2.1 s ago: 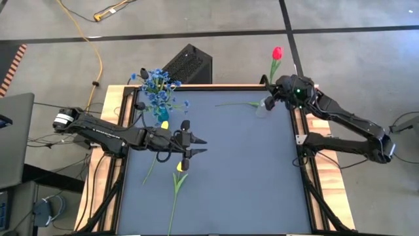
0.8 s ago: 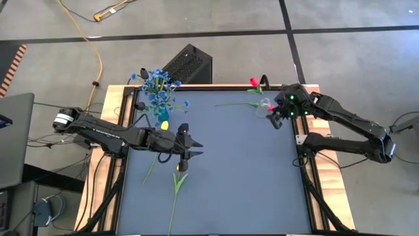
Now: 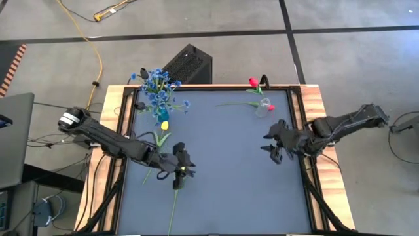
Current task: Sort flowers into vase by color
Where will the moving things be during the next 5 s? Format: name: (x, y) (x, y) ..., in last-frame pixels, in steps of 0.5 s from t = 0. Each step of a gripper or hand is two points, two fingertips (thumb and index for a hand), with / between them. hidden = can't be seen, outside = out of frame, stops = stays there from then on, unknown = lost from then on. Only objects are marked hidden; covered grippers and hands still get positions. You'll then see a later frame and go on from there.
robot's left gripper: (196, 166)/(196, 171) (228, 151)/(229, 156) (233, 120)/(233, 124) (226, 103)/(227, 106) (219, 100)/(220, 103) (216, 102)/(217, 105) (210, 102)/(211, 105) (226, 89)/(227, 92) (225, 62)/(226, 66) (201, 52)/(203, 56) (177, 74)/(178, 79)
robot's right gripper: (261, 147)/(264, 138) (260, 164)/(263, 155) (259, 162)/(261, 153) (257, 157)/(260, 148) (255, 153)/(259, 144) (255, 152)/(258, 143) (255, 152)/(258, 142) (260, 146)/(264, 136) (262, 114)/(269, 105) (258, 64)/(265, 59) (245, 54)/(252, 53)

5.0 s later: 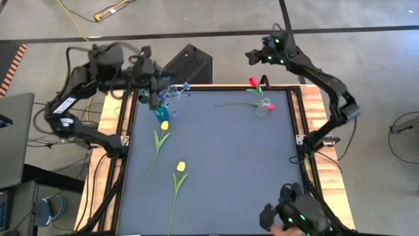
red tulip: (249, 105) (249, 105) (249, 105) (249, 105) (250, 106) (249, 99) (253, 74) (271, 55) (264, 105) (256, 156) (246, 160)
hand on the right: (271, 227)/(288, 220) (266, 232)/(281, 223) outside outside outside outside (283, 227)/(279, 213) outside outside outside outside
robot's left gripper: (177, 74)/(178, 79) (159, 97)/(160, 102) (159, 110)/(159, 115) (172, 125)/(172, 131) (174, 126)/(174, 131) (174, 127)/(174, 132) (174, 126)/(174, 131) (174, 126)/(174, 131) (184, 147)/(183, 152) (201, 158)/(202, 162) (213, 163)/(214, 167)
robot's right gripper: (245, 54)/(252, 53) (240, 80)/(246, 75) (242, 94)/(247, 88) (247, 104)/(250, 97) (248, 107)/(250, 102) (247, 100)/(247, 99) (249, 69)/(249, 69) (267, 44)/(268, 44) (271, 121)/(271, 120) (262, 153)/(262, 153) (246, 155)/(246, 155)

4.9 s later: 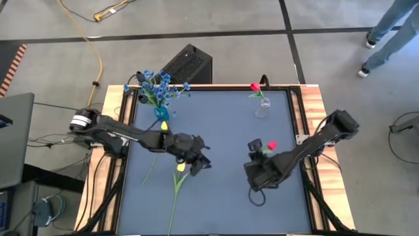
red tulip: (249, 160) (237, 160) (229, 159) (230, 157) (234, 151) (237, 141) (236, 134) (236, 133) (237, 131) (241, 126) (260, 105)
robot's left gripper: (210, 163)/(211, 167) (220, 165)/(220, 170) (220, 168)/(220, 171) (221, 168)/(221, 168) (224, 161)/(224, 161) (230, 156)/(230, 156) (230, 154)/(230, 154) (231, 150)/(231, 150) (231, 148)/(231, 149) (231, 143)/(231, 148) (220, 146)/(221, 153)
robot's right gripper: (250, 154)/(250, 154) (230, 155)/(230, 155) (228, 155)/(228, 155) (228, 159)/(227, 157) (233, 174)/(231, 165) (239, 173)/(239, 164) (227, 164)/(227, 154) (225, 156)/(225, 146) (223, 150)/(224, 149) (237, 143)/(237, 142) (268, 111)/(269, 110)

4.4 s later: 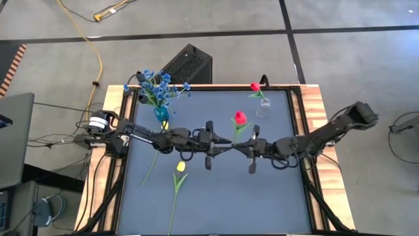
red tulip: (238, 130) (256, 109) (274, 88) (284, 76) (284, 79) (288, 82) (288, 82) (287, 82) (285, 85) (279, 95) (273, 100)
robot's left gripper: (231, 143)/(231, 148) (221, 146)/(221, 153) (217, 149)/(218, 155) (214, 150)/(215, 156) stops
robot's right gripper: (231, 146)/(231, 145) (265, 116)/(266, 116) (271, 95)/(272, 94) (269, 89)/(269, 89) (270, 91)/(270, 91) (271, 94)/(271, 94) (271, 94)/(271, 94) (270, 94)/(271, 94) (268, 97)/(269, 96) (266, 99)/(269, 96) (266, 102)/(270, 100)

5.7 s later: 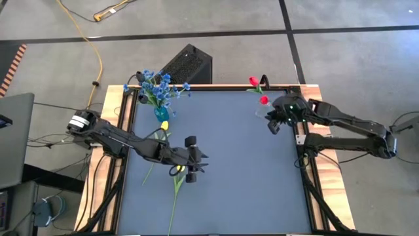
yellow tulip: (177, 191) (177, 191) (177, 191) (177, 191) (180, 192) (190, 189) (217, 174) (230, 165) (232, 161) (233, 158) (233, 155)
robot's left gripper: (208, 158)/(208, 163) (182, 164)/(183, 170) (172, 184)/(175, 188) (176, 195)/(179, 198) (180, 196)/(183, 199) (185, 195)/(186, 196) (207, 168)/(207, 168) (226, 174)/(226, 174) (229, 164)/(229, 164) (229, 161)/(229, 161) (229, 157)/(229, 161)
robot's right gripper: (265, 117)/(267, 114) (268, 126)/(270, 122) (268, 147)/(268, 143) (272, 161)/(272, 156) (278, 172)/(278, 167) (277, 186)/(277, 180) (267, 193)/(266, 188) (252, 181)/(251, 175) (230, 180)/(226, 167) (224, 173)/(222, 162) (225, 165)/(224, 165)

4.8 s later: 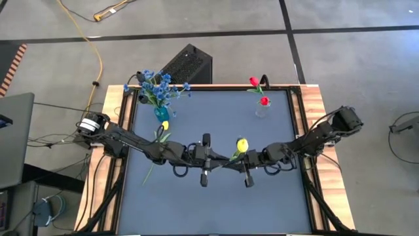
yellow tulip: (233, 156) (249, 142) (276, 121) (283, 101) (285, 86) (280, 82) (278, 84) (275, 94) (274, 102) stops
robot's left gripper: (229, 160)/(229, 161) (220, 150)/(221, 158) (207, 152)/(209, 160) (205, 152)/(207, 160) (205, 152)/(207, 160) (206, 152)/(208, 160) (205, 152)/(207, 159) (206, 150)/(208, 158) (206, 154)/(208, 161) (195, 164)/(196, 171) (170, 160)/(174, 166)
robot's right gripper: (222, 166)/(222, 165) (239, 154)/(239, 154) (264, 131)/(264, 131) (273, 113)/(273, 113) (275, 96)/(275, 96) (272, 90)/(273, 90) (272, 91)/(273, 91) (268, 97)/(271, 95) (267, 105)/(274, 100) (267, 120)/(273, 114) (262, 142)/(266, 135)

